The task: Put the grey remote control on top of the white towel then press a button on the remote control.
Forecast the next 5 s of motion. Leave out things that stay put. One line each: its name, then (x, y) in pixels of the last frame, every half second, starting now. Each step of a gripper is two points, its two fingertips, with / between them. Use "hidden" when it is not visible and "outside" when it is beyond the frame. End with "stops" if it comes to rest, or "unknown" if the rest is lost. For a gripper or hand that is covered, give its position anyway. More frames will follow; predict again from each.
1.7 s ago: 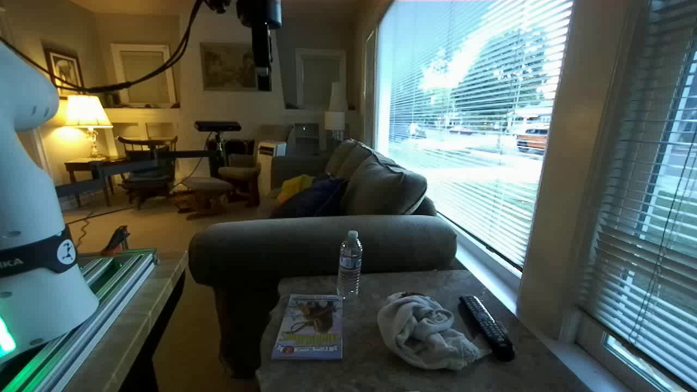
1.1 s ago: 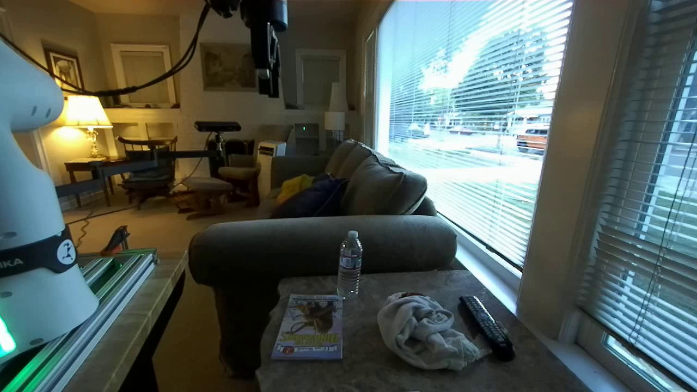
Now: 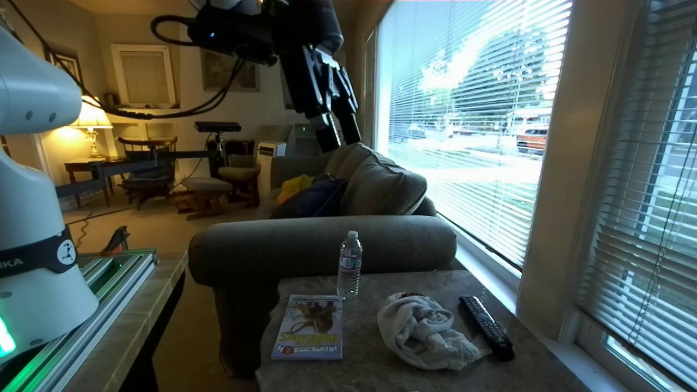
gripper: (334, 147)/(355, 142) (330, 159)/(355, 151) (369, 248)/(393, 210) (394, 244)/(401, 205) (381, 285)/(390, 239) (371, 319)/(384, 268) (376, 336)/(385, 281) (425, 385)/(414, 317) outside/(429, 375) outside/(434, 363) outside/(427, 346)

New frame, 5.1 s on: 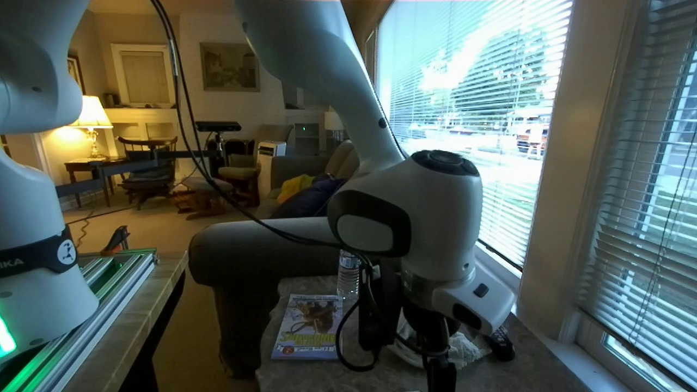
grey remote control: hidden hidden hidden hidden hidden hidden hidden hidden hidden (398, 364) (423, 333)
gripper: outside/(423, 348) outside/(416, 355) outside/(402, 349) outside/(374, 355) outside/(359, 369) outside/(362, 383) outside/(371, 391) outside outside (409, 376)/(397, 353) (435, 344)/(419, 324)

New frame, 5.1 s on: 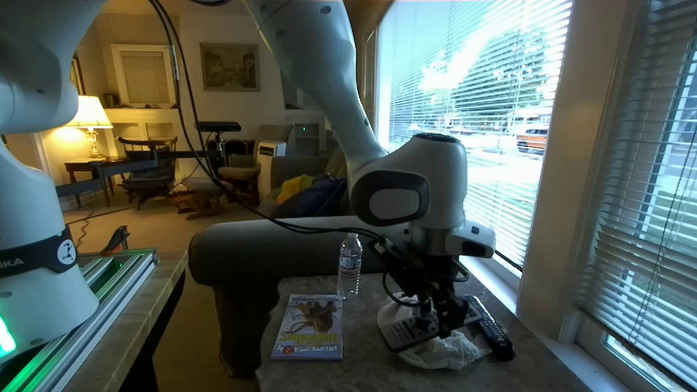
gripper: (444, 336)/(427, 317) (456, 324)/(438, 307) (444, 335)/(428, 317) (434, 325)/(418, 309) (436, 321)/(420, 306) (449, 324)/(422, 299) (467, 328)/(437, 302) (492, 333)/(458, 305) (474, 322)/(439, 297) (464, 314)/(431, 290) (461, 311)/(444, 299)

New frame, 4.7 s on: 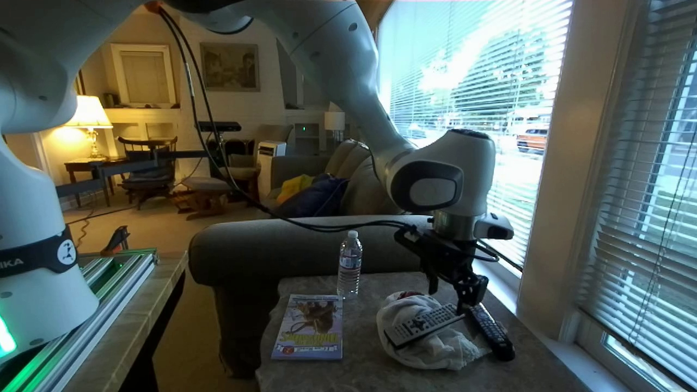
gripper: (461, 314)/(434, 295) (464, 306)/(455, 300) (472, 308)/(471, 308) (473, 306)/(473, 306) (476, 306)/(475, 306) (467, 295)/(467, 295) (459, 298)/(459, 298) (454, 300)/(454, 300) stops

